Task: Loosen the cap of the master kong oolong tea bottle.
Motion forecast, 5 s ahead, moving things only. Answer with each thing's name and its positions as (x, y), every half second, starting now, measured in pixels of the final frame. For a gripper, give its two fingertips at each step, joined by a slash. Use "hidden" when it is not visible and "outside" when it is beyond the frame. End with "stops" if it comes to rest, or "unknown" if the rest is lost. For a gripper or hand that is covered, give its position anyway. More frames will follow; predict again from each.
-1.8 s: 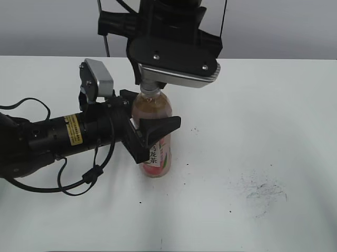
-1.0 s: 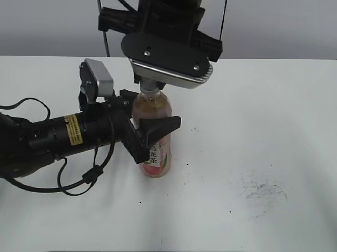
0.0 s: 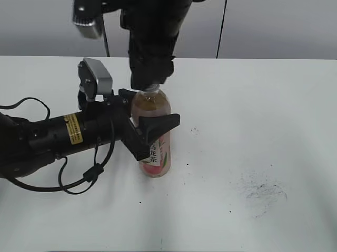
robot's right gripper: (142, 82)/(138, 54) (131, 87)/(155, 71) (129, 88)/(159, 79) (138, 85)/(160, 78) (143, 85)/(158, 78) (144, 85)/(158, 78) (144, 85)/(158, 78) (144, 85)/(158, 78) (145, 85)/(158, 77) (145, 86)/(157, 77) (151, 89)/(149, 75)

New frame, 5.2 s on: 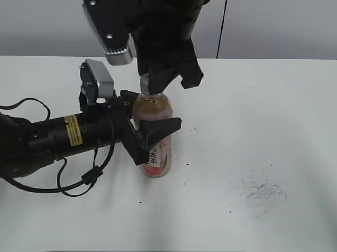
white bottle cap: (150, 83) (150, 82) (151, 80) (152, 80) (152, 80) (152, 70) (172, 58) (208, 84) (237, 139) (236, 155) (234, 163)
robot's right gripper: (154, 89)/(145, 76) (158, 84)/(140, 79) (157, 81)/(140, 81) (159, 78)/(141, 80) (158, 75)/(141, 78) (159, 68)/(142, 70) (175, 51)/(157, 49) (235, 90)/(226, 80) (242, 145)/(241, 135) (235, 164)/(236, 155) (237, 160)/(242, 143)

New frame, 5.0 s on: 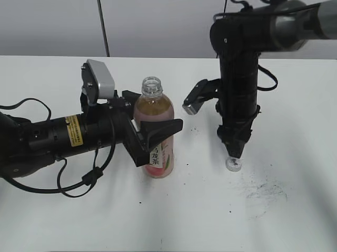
robot's left gripper: (169, 106)/(180, 122) (169, 107)/(180, 125) (168, 105)/(181, 126) (162, 101)/(176, 122) (161, 82)/(176, 104) (159, 58)/(175, 83) (147, 39)/(166, 66) (108, 7)/(134, 33) (77, 10)/(106, 33) (15, 82)/(47, 96) outside
robot's right gripper: (236, 156)/(241, 139) (234, 130)/(241, 112) (233, 130)/(240, 113) (231, 131)/(239, 114) (230, 131)/(238, 114) (230, 131)/(239, 114) (229, 130)/(240, 114) (229, 130)/(241, 114) (230, 123)/(244, 108) (230, 123)/(244, 107) (232, 103)/(250, 89)

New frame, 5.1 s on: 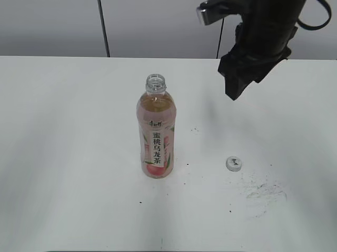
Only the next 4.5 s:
robot's right gripper: (234, 97)/(253, 83) (299, 109)/(324, 90) outside outside stops

